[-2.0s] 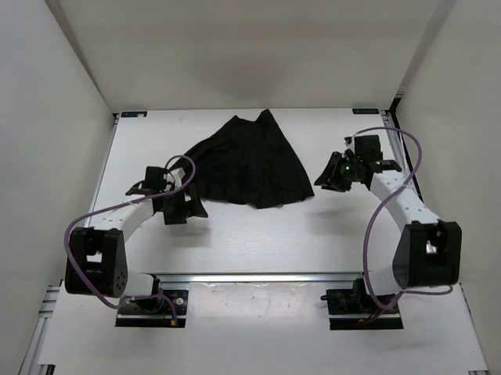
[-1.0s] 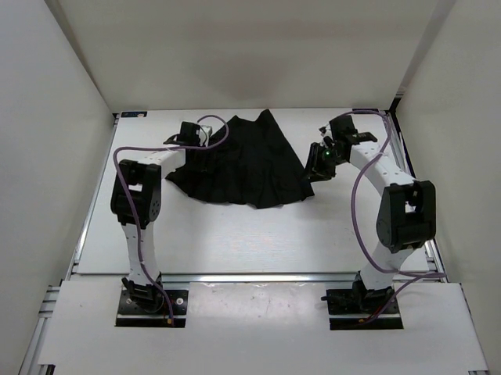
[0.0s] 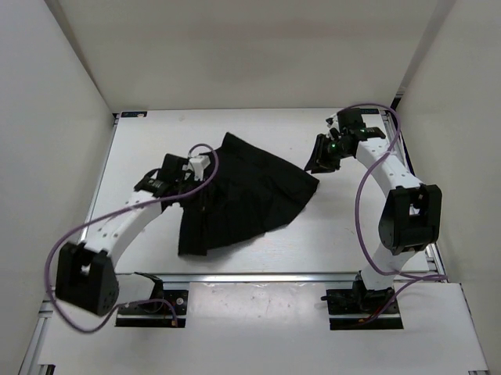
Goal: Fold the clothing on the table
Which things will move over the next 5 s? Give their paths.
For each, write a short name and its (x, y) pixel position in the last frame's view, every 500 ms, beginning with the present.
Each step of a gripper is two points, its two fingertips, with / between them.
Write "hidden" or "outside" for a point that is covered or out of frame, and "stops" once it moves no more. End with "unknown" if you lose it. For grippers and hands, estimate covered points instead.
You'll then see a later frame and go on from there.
black pleated skirt: (243, 196) (240, 205) (240, 205) (240, 205) (240, 205) (240, 205) (241, 205) (241, 205) (256, 203) (278, 200) (237, 199)
robot's left gripper: (206, 207)/(212, 208) (188, 181)/(205, 180) (194, 186)/(204, 183) (198, 190)/(206, 186) (205, 185)/(212, 182) (202, 182)/(211, 179) (199, 189)/(207, 186) (202, 191)/(210, 188) (220, 173)/(220, 173) (278, 139)/(278, 139) (197, 158)/(197, 158)
robot's right gripper: (306, 169)/(311, 171) (291, 163)/(297, 165) (297, 168)/(303, 170) (297, 168)/(302, 170) (298, 168)/(303, 170) (300, 171)/(305, 172) (301, 172)/(306, 173) (305, 173)/(310, 174) (306, 171)/(311, 173) stops

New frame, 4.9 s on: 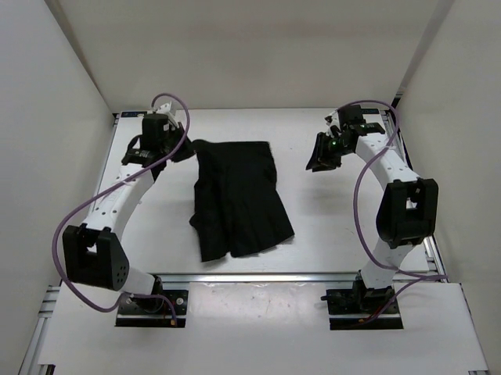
black pleated skirt: (238, 198) (233, 206) (232, 211) (233, 216) (241, 225) (253, 233) (253, 233) (252, 233) (251, 234) (251, 232) (262, 208)
robot's left gripper: (198, 149)/(198, 149) (191, 190)/(191, 190) (187, 197)/(187, 197) (191, 208)/(191, 208) (201, 201)/(201, 201) (223, 188)/(223, 188) (216, 189)/(216, 189) (215, 191)/(215, 191) (214, 190)/(214, 190) (213, 188)/(213, 188) (213, 173)/(213, 173)
robot's right gripper: (307, 168)/(312, 170) (292, 163)/(298, 165) (268, 157)/(273, 161) (246, 169)/(248, 171) (276, 193)/(276, 193) (309, 208)/(316, 212) (312, 198)/(320, 203) (302, 176)/(308, 182) (318, 187)/(324, 193) (299, 190)/(303, 195) (308, 169)/(308, 169)

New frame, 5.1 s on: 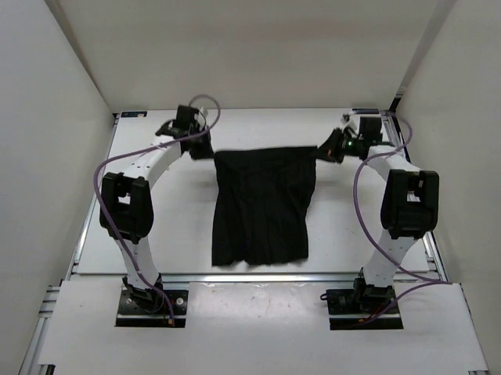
black pleated skirt: (263, 204) (268, 140) (255, 163) (308, 222) (311, 222) (311, 222) (311, 223) (305, 213) (281, 184) (273, 184) (273, 196)
robot's left gripper: (215, 157)/(215, 157) (209, 111)/(209, 111) (201, 107)/(201, 107) (209, 131)/(209, 131) (223, 171)/(238, 165) (253, 170)/(268, 166) (250, 174)/(264, 171) (263, 171)/(263, 171) (223, 111)/(223, 111) (221, 137)/(221, 137) (222, 139)/(222, 139)
robot's right gripper: (310, 155)/(310, 155) (318, 117)/(318, 117) (324, 150)/(324, 150) (335, 158)/(335, 158) (331, 165)/(331, 165) (329, 167)/(329, 167) (331, 170)/(331, 170) (331, 171)/(331, 171) (327, 141)/(327, 141) (322, 157)/(322, 157) (331, 156)/(331, 156)

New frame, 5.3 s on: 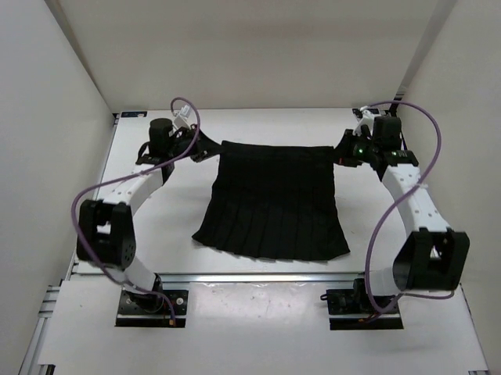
black pleated skirt: (273, 204) (274, 206) (274, 208) (275, 212) (278, 216) (279, 217) (279, 217) (273, 213) (270, 209) (269, 205) (269, 194)
robot's left gripper: (225, 148)/(225, 148) (224, 131)/(224, 131) (220, 156)/(220, 156) (227, 200)/(227, 200) (223, 213)/(230, 211) (237, 201)/(237, 201) (234, 209)/(234, 209) (224, 202)/(224, 202) (220, 199)/(220, 199) stops
robot's right gripper: (327, 157)/(327, 157) (327, 141)/(327, 141) (325, 165)/(325, 165) (324, 193)/(324, 193) (323, 206)/(331, 209) (327, 181)/(330, 183) (323, 200)/(329, 204) (331, 204)/(338, 207) (320, 203)/(325, 205) (322, 187)/(322, 187) (320, 165)/(320, 165)

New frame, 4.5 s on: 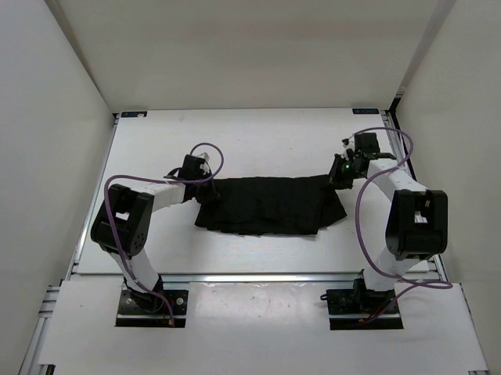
black pleated skirt: (268, 205) (269, 194) (266, 195) (263, 197) (264, 199) (270, 202) (276, 205) (280, 207) (280, 203) (271, 196) (261, 196)
robot's left gripper: (219, 199)/(219, 199) (221, 199)/(221, 199) (219, 202)/(219, 202) (216, 202)/(216, 202) (216, 202)/(216, 202) (236, 209)/(236, 209) (236, 198)/(236, 198) (219, 208)/(219, 208) (223, 213)/(223, 213) stops
robot's right gripper: (322, 186)/(322, 186) (320, 165)/(320, 165) (326, 155)/(341, 162) (312, 172)/(323, 178) (303, 193)/(303, 194) (322, 195)/(322, 195) (327, 200)/(327, 200) (326, 200)/(326, 200) (325, 198)/(325, 198) (297, 163)/(297, 163) (255, 179)/(255, 179)

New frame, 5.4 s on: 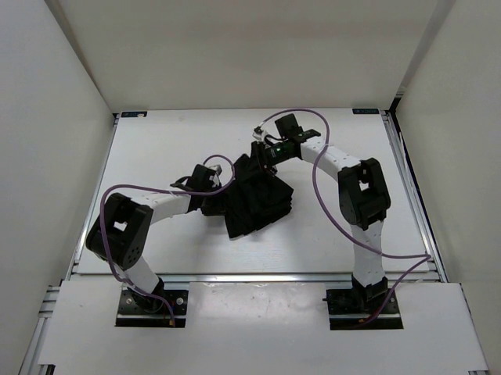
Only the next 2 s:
robot's left gripper: (226, 213)/(226, 213) (207, 205)/(207, 205) (226, 182)/(226, 182) (227, 226)/(227, 226) (204, 187)/(204, 187)
robot's right gripper: (241, 180)/(246, 183) (252, 169)/(255, 174) (260, 174)/(260, 174) (273, 201)/(273, 201) (306, 151)/(309, 153)

